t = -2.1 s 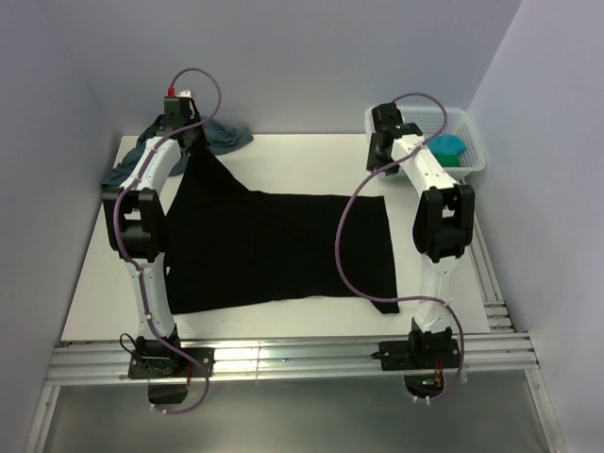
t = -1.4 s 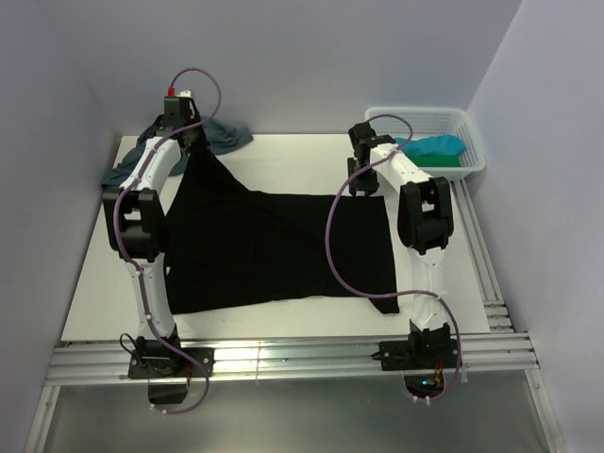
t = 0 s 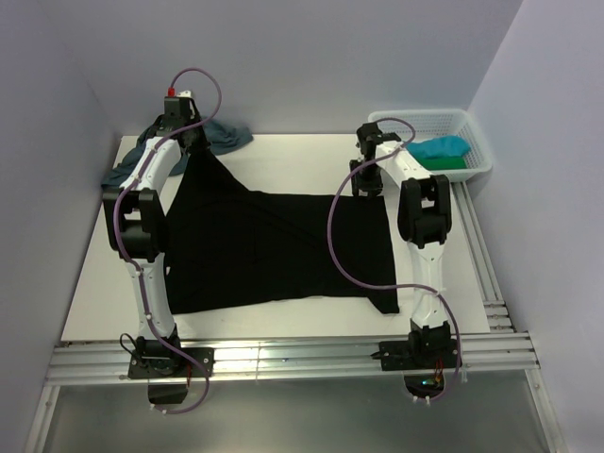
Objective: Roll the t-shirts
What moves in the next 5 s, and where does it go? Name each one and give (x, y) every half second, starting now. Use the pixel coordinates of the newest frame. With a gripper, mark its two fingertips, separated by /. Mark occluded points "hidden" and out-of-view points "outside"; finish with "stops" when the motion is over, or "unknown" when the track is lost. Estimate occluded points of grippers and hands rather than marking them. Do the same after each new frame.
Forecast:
robot's left gripper: (208, 145)/(208, 145) (208, 145)/(208, 145) (208, 144)/(208, 144) (208, 144)/(208, 144) (205, 145)/(205, 145) (182, 151)/(182, 151) stops
robot's right gripper: (357, 200)/(369, 200) (359, 198)/(371, 198) (359, 198)/(370, 198) (363, 200)/(367, 200) (362, 202)/(362, 202) (351, 196)/(351, 196) (350, 195)/(357, 196) (356, 200)/(362, 201) (349, 203)/(349, 203) (335, 206)/(343, 206) (350, 201)/(360, 202)

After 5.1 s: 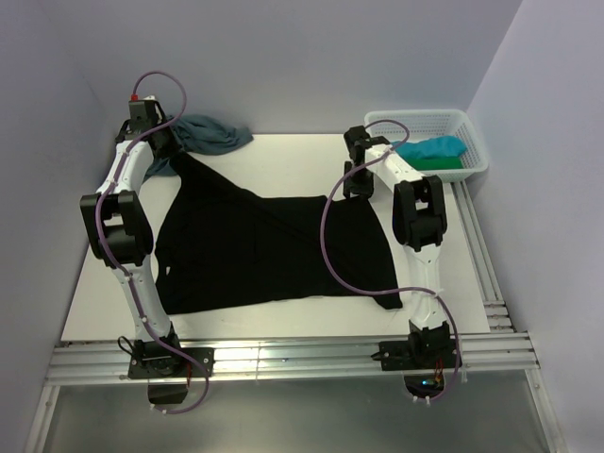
black t-shirt: (264, 243) (264, 243) (264, 243) (266, 243) (269, 240) (271, 241) (272, 243) (272, 243) (272, 245) (274, 248) (275, 253)
robot's left gripper: (180, 150)/(180, 150) (181, 150)/(181, 150) (182, 150)/(182, 150) (186, 150)/(186, 150) (188, 153)/(188, 153) (187, 158)/(187, 158) (187, 171)/(187, 171) (180, 166)/(180, 166) (178, 174)/(178, 174) (178, 184)/(178, 184) (179, 200)/(179, 200)
robot's right gripper: (350, 201)/(361, 202) (352, 201)/(362, 202) (355, 204)/(358, 204) (363, 197)/(363, 197) (373, 174)/(373, 174) (376, 187)/(376, 187) (378, 191)/(378, 191) (378, 188)/(378, 188) (377, 189)/(377, 189) (376, 190)/(376, 190) (377, 201)/(377, 201)

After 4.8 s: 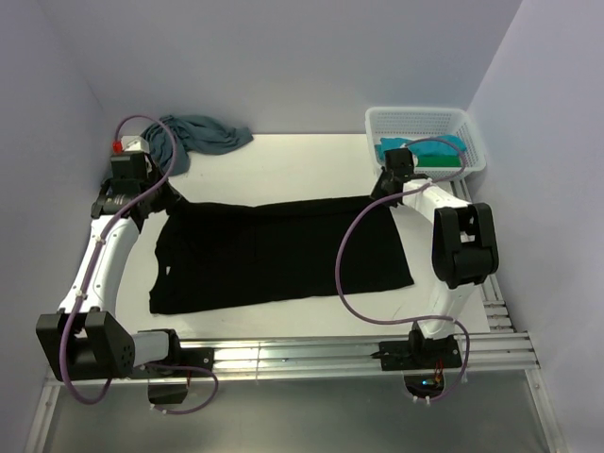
robot's left gripper: (179, 195)/(179, 195) (180, 209)/(180, 209) (182, 222)/(182, 222) (181, 224)/(181, 224) (187, 239)/(187, 239) (188, 247)/(188, 246) (186, 252)/(190, 249) (186, 236)/(191, 232) (185, 237)/(189, 234) (192, 245)/(195, 241) (193, 247)/(196, 244)
robot's right gripper: (376, 200)/(376, 200) (379, 203)/(379, 203) (380, 208)/(380, 208) (381, 207)/(381, 207) (382, 216)/(382, 216) (382, 221)/(382, 221) (370, 224)/(395, 237) (381, 204)/(401, 216) (386, 210)/(395, 216) (391, 212)/(391, 212) (394, 201)/(404, 206)

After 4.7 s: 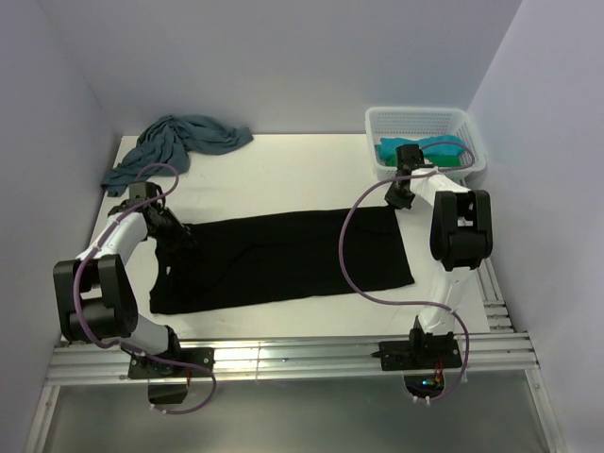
robot's left gripper: (193, 246)/(196, 243) (193, 248)/(196, 244) (195, 247)/(200, 243) (199, 252)/(204, 248) (199, 254)/(204, 250) (198, 255)/(203, 250) (187, 233)/(191, 228) (179, 234)/(184, 229) stops
robot's right gripper: (394, 207)/(394, 207) (393, 201)/(406, 208) (382, 225)/(391, 234) (380, 227)/(386, 237) (386, 232)/(387, 232) (395, 232)/(395, 232) (353, 200)/(363, 208) (242, 226)/(257, 230) (224, 237)/(238, 237) (212, 231)/(224, 228) (215, 237)/(226, 233)

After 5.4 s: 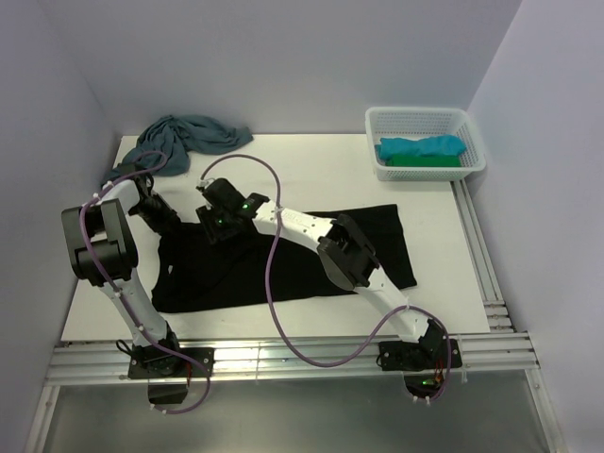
robot's left gripper: (178, 234)/(183, 229) (178, 234)/(183, 230) (178, 234)/(183, 229) (178, 235)/(183, 230) (178, 235)/(183, 230) (179, 234)/(184, 230) (179, 234)/(184, 230) (188, 226)/(194, 221) (215, 251)/(220, 245) stops
robot's right gripper: (208, 241)/(218, 236) (212, 244)/(221, 240) (218, 242)/(218, 242) (222, 241)/(222, 241) (242, 256)/(242, 256) (252, 271)/(252, 271) (258, 283)/(264, 278) (223, 269)/(223, 269) (232, 275)/(232, 275) (220, 291)/(229, 281) (224, 297)/(237, 281)

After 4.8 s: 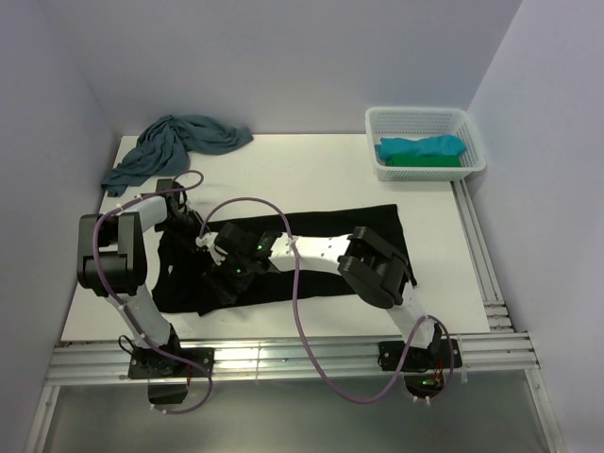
black t-shirt: (278, 259) (278, 259) (278, 259) (278, 259) (280, 259) (282, 253) (271, 240) (277, 245) (289, 256) stops
robot's left gripper: (215, 252)/(221, 247) (203, 234)/(214, 222) (170, 254)/(184, 234) (165, 257)/(179, 240) (172, 250)/(176, 246) (178, 237)/(178, 237) (188, 182)/(188, 182) (267, 157)/(267, 157) (268, 140)/(284, 132) (217, 121)/(236, 110) (230, 185)/(250, 174)
robot's right gripper: (222, 301)/(235, 283) (242, 251)/(259, 238) (343, 226)/(367, 229) (385, 244)/(403, 253) (398, 262)/(414, 272) (403, 271)/(403, 271) (360, 293)/(360, 293) (293, 327)/(293, 327) (274, 298)/(293, 292) (306, 222)/(322, 223) (312, 193)/(327, 194)

